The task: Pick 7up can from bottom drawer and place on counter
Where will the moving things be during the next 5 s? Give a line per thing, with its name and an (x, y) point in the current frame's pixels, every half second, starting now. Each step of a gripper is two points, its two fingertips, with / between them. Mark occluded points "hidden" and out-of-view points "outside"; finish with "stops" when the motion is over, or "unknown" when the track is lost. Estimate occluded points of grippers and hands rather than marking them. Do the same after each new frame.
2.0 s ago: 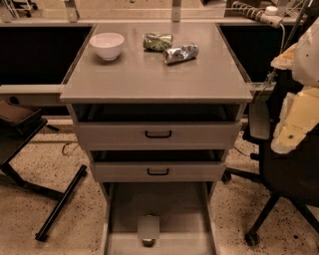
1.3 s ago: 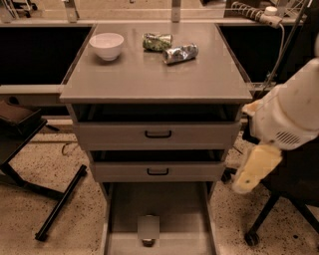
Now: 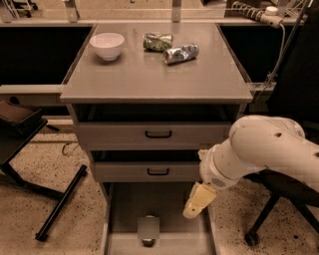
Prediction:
robot gripper: (187, 215)/(200, 152) (170, 225)/(185, 168) (149, 227)/(168, 178) (136, 226)/(156, 181) (130, 222)/(151, 178) (131, 223)/(153, 181) (130, 226)/(158, 190) (128, 226)/(162, 200) (126, 223)/(161, 202) (125, 221)/(160, 204) (124, 222)/(160, 206)

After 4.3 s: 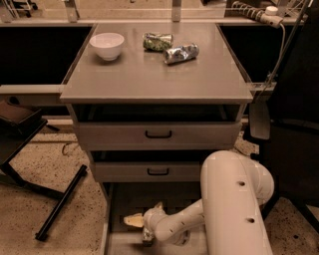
silver-green 7up can: (149, 231) (149, 231) (149, 231) (149, 231) (149, 231) (150, 229) (153, 227) (154, 226) (153, 226) (154, 225) (157, 222)
robot gripper: (125, 220)/(160, 204) (124, 222)/(160, 206) (127, 226)/(162, 211) (131, 231)/(165, 218) (135, 237)/(168, 226) (140, 240)/(165, 231) (145, 238)/(160, 233) (138, 241)/(168, 230) (142, 240)/(164, 231) (147, 237)/(161, 232) (149, 234)/(164, 229)

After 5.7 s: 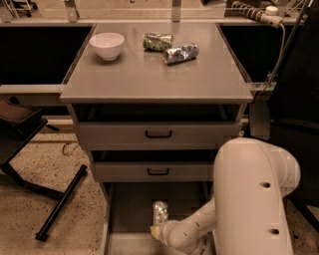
silver-green 7up can: (160, 217) (161, 206) (161, 202) (165, 195) (169, 181) (168, 161) (167, 154) (174, 135) (180, 116) (181, 95) (168, 68)
robot gripper: (152, 229)/(168, 226) (152, 218)/(169, 214) (152, 214)/(169, 211) (154, 206)/(173, 203) (158, 194)/(178, 190) (155, 175)/(178, 170) (154, 169)/(178, 163) (161, 151)/(186, 145) (168, 133)/(193, 127) (168, 113)/(193, 106) (155, 88)/(180, 81)

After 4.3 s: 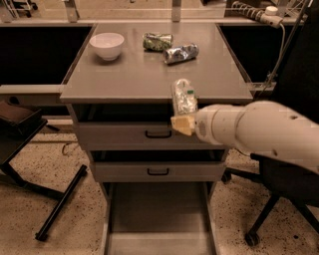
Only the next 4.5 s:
silver-green 7up can: (185, 104) (172, 77) (159, 50) (151, 46) (154, 52) (159, 60) (162, 65) stops
robot gripper: (172, 122)/(197, 115) (159, 97)/(184, 89) (146, 72)/(171, 64) (140, 65)/(163, 59) (143, 68)/(165, 63) (148, 74)/(169, 69) (150, 77)/(172, 73) (148, 80)/(174, 74) (142, 82)/(179, 73) (136, 85)/(185, 72)

